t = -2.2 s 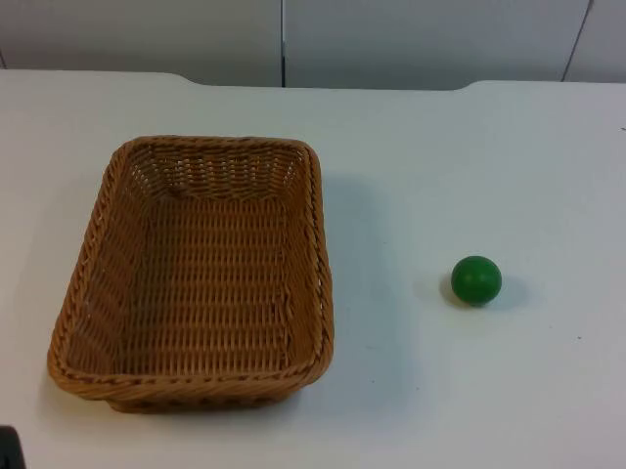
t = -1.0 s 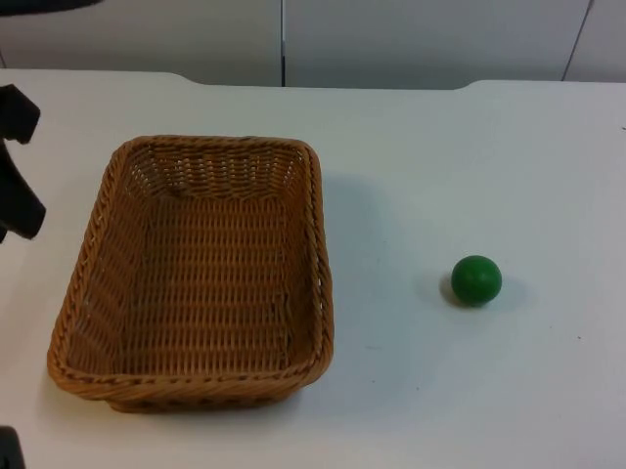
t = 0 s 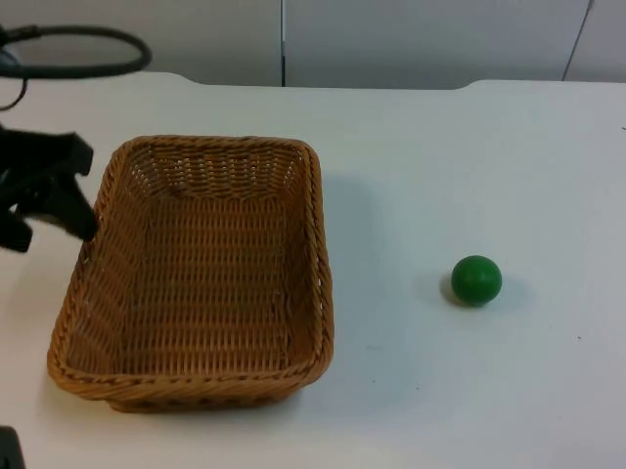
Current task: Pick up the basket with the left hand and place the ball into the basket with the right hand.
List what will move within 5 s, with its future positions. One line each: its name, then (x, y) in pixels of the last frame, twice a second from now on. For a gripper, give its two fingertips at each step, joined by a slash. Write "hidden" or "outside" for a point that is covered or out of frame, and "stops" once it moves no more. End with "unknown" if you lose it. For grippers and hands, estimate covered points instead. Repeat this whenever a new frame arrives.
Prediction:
brown wicker basket: (198, 274) (198, 274) (196, 274) (194, 267) (200, 253) (215, 225) (222, 187) (223, 171) stops
left gripper: (90, 237)/(23, 249) (113, 242)/(50, 247) (127, 260)/(73, 259) (128, 269)/(87, 262) (138, 242)/(99, 232) (149, 226)/(108, 215) (154, 193)/(111, 184) (154, 179)/(111, 170) stops

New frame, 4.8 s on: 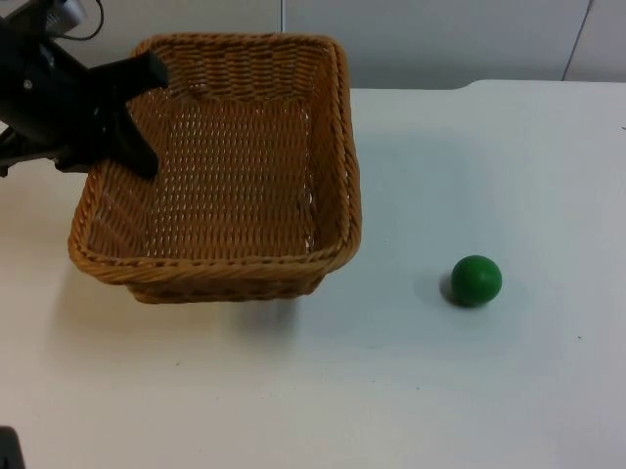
green ball: (476, 279) (476, 279) (476, 279) (476, 279) (476, 279) (476, 279) (476, 279) (476, 279) (476, 279) (475, 279) (463, 243)
right gripper: outside outside outside outside (504, 187)/(580, 183) (474, 222)/(550, 223) (458, 244)/(533, 242) (446, 269)/(519, 264) (444, 288)/(512, 284) (446, 292)/(504, 290) (438, 255)/(490, 252)

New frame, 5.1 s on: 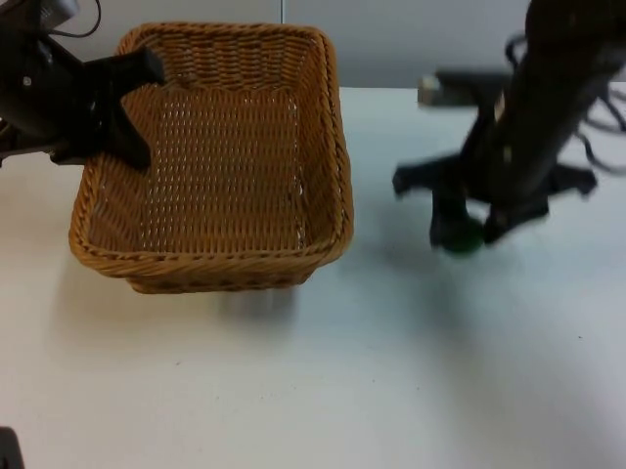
brown wicker basket: (215, 159) (215, 158) (212, 153) (209, 149) (209, 149) (209, 150) (209, 150) (208, 149) (214, 148) (229, 189) (241, 234)
green ball: (461, 234) hidden (245, 79) (235, 100) (225, 96) (226, 123) (238, 199) (245, 231) (248, 230) (247, 265) (234, 306)
left gripper: (144, 169)/(102, 161) (144, 168)/(102, 160) (140, 163)/(98, 157) (136, 160)/(96, 154) (136, 160)/(95, 154) (137, 161)/(96, 155) (136, 161)/(96, 155) (136, 160)/(96, 154) (142, 159)/(101, 153) (160, 196)/(119, 189) (175, 238)/(133, 232)
right gripper: (436, 245)/(487, 242) outside (217, 83)/(266, 90) (208, 104)/(257, 110) (200, 102)/(244, 109) (192, 85)/(251, 92) (192, 32)/(262, 69) outside outside outside outside

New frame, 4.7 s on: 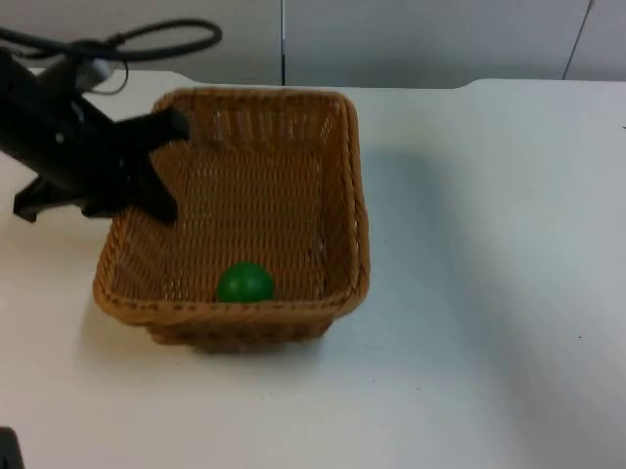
brown wicker basket: (238, 216) (244, 246) stops
green ball: (246, 288) (226, 318) (271, 320) (267, 320) (263, 320) (259, 320) stops
left gripper: (170, 222)/(129, 213) (179, 249)/(135, 244) (220, 217)/(125, 254) outside outside outside outside outside outside outside outside

